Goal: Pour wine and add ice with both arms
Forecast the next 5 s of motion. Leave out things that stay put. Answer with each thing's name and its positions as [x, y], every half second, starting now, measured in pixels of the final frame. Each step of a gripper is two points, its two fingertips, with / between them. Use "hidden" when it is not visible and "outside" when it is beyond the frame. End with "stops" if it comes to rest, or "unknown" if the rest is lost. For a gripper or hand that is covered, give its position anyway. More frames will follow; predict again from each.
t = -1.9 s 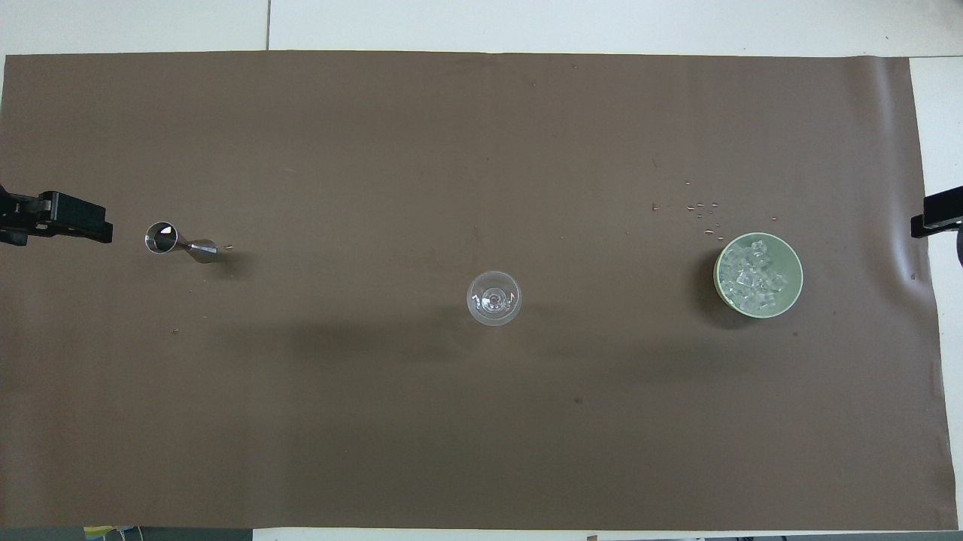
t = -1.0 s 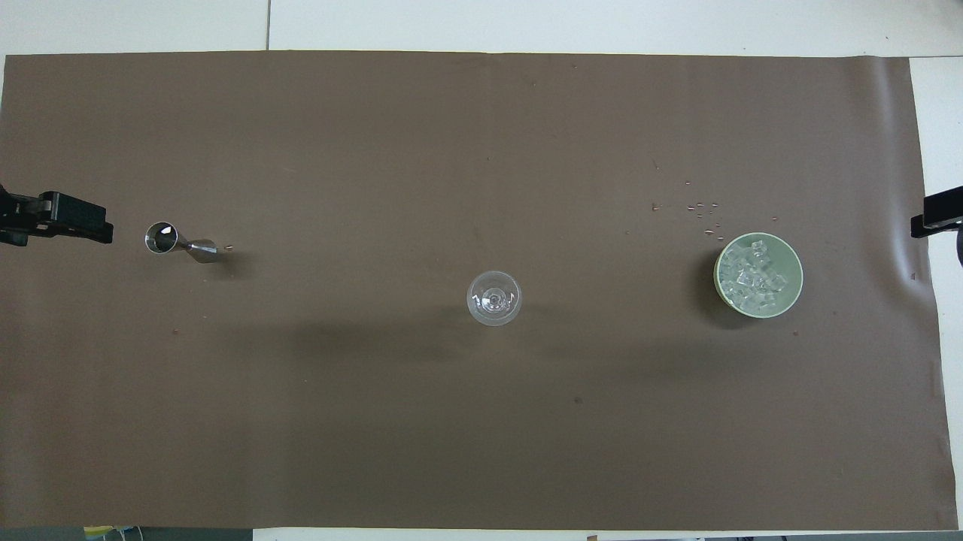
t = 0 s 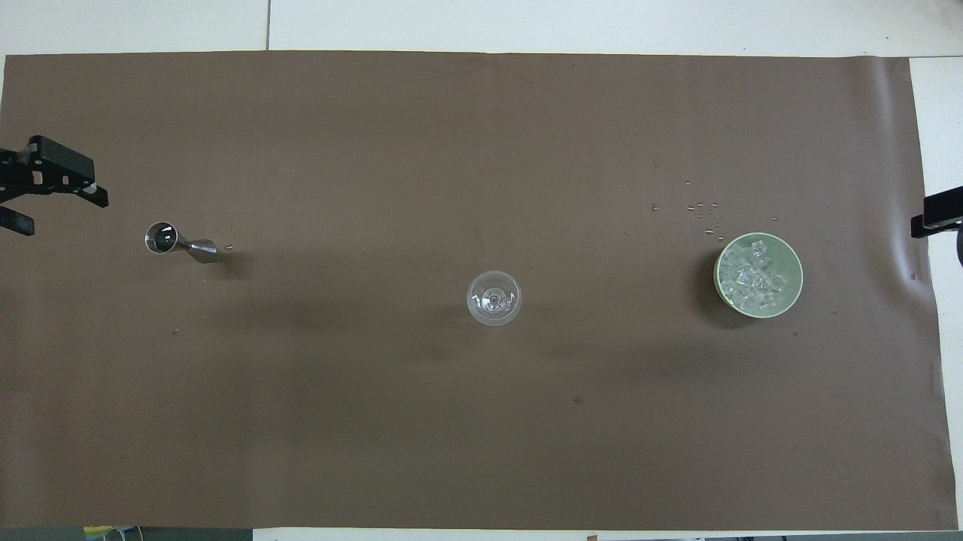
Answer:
robot's left gripper: [100, 199]/[31, 224] [89, 183]/[54, 243] [91, 159]/[81, 221] [106, 184]/[102, 244] [120, 194]/[122, 250] [140, 232]/[142, 285] [142, 233]/[148, 285] [163, 229]/[177, 278] [175, 226]/[190, 276] [178, 224]/[194, 272] [184, 226]/[197, 266]

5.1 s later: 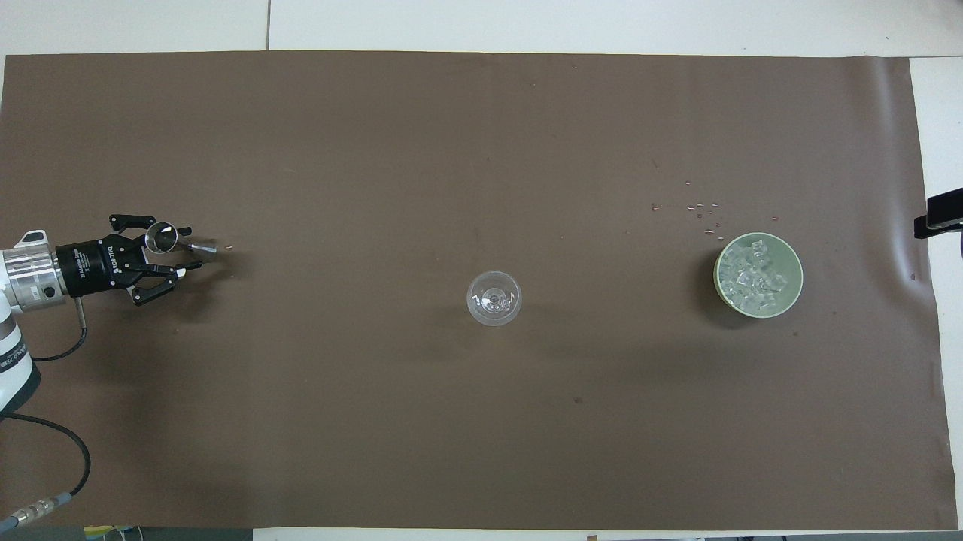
steel jigger: [179, 243] [178, 242] [170, 234] [173, 226] [234, 244] [360, 257] [418, 279] [442, 281] [457, 292] [461, 298] [464, 298]
robot's left gripper: [189, 231]/[198, 260] [192, 237]/[197, 250] [185, 221]/[189, 234] [174, 217]/[178, 233] [253, 239]/[254, 256] [366, 257]/[366, 273] [410, 277]/[411, 294] [420, 269]/[422, 285] [439, 286]/[439, 302] [433, 285]/[432, 301] [436, 279]/[435, 295]
robot's right gripper: outside/[923, 228] outside/[923, 228] outside/[923, 228] outside/[923, 228] outside/[927, 234] outside/[895, 246] [905, 279]/[835, 273] [852, 276]/[792, 279] [821, 265]/[764, 272] [798, 261]/[748, 268] [775, 268]/[732, 272]

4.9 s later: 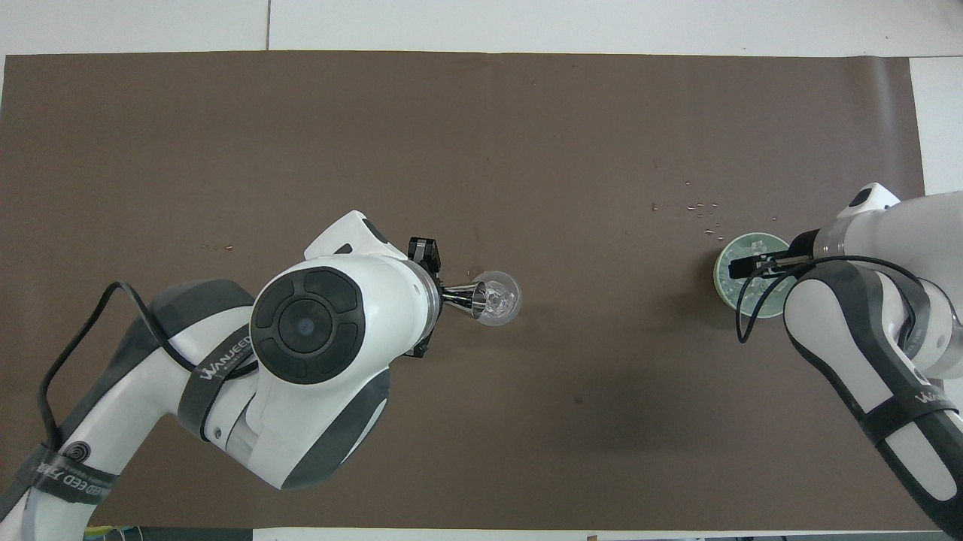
steel jigger: [463, 298] [468, 298] [472, 298] [481, 298] [472, 295] [427, 262] [345, 238] [265, 241] [225, 244] [199, 240] [185, 246]
robot's left gripper: [435, 281]/[433, 297] [437, 277]/[434, 293] [439, 278]/[435, 293] [447, 283]/[442, 298] [444, 280]/[440, 295] [416, 256]/[413, 271] [339, 225]/[339, 241] [259, 232]/[259, 247] [236, 236]/[237, 249] [210, 235]/[211, 248] [197, 242]/[199, 254]
robot's right gripper: [777, 267]/[733, 271] [772, 276]/[734, 278] [769, 277]/[735, 278] [765, 279]/[734, 280] [763, 278]/[734, 278] [763, 278]/[735, 278] [762, 278]/[736, 278] [759, 278]/[738, 278] [756, 278]/[740, 278] [758, 275]/[742, 275] [759, 249]/[741, 248]

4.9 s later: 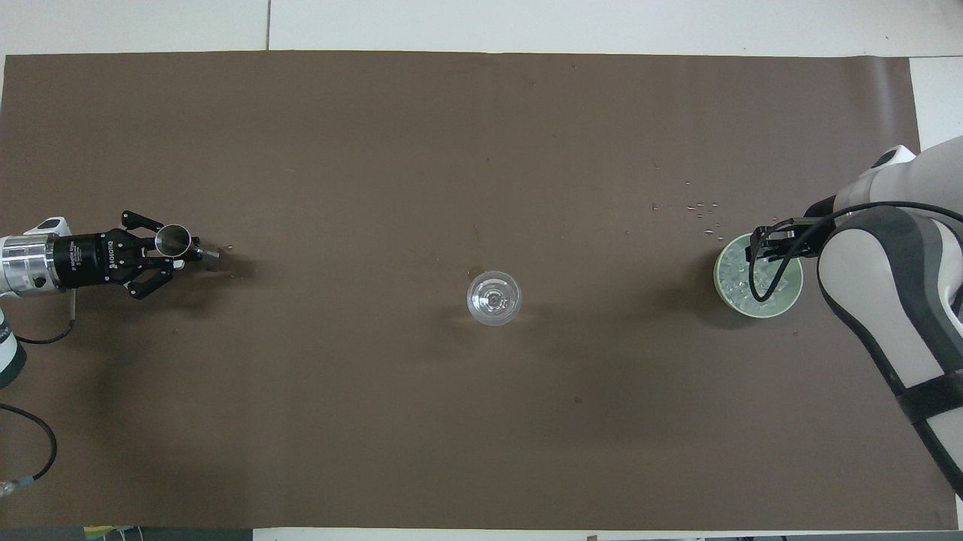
robot's left gripper: [197, 241]/[199, 253] [199, 242]/[200, 255] [204, 246]/[206, 258] [186, 228]/[194, 278] [155, 232]/[158, 287] [111, 233]/[96, 286] [106, 232]/[59, 268] [137, 228]/[70, 246] [134, 222]/[58, 232] [92, 231]/[11, 237] [93, 244]/[13, 247]
robot's right gripper: [767, 256]/[750, 255] [691, 239]/[670, 237] [546, 269]/[524, 266] [504, 292]/[483, 289] [511, 299]/[489, 296] [519, 294]/[490, 289] [664, 228]/[600, 212] [833, 199]/[760, 174] [934, 218]/[855, 206] outside/[896, 247] outside/[884, 238]

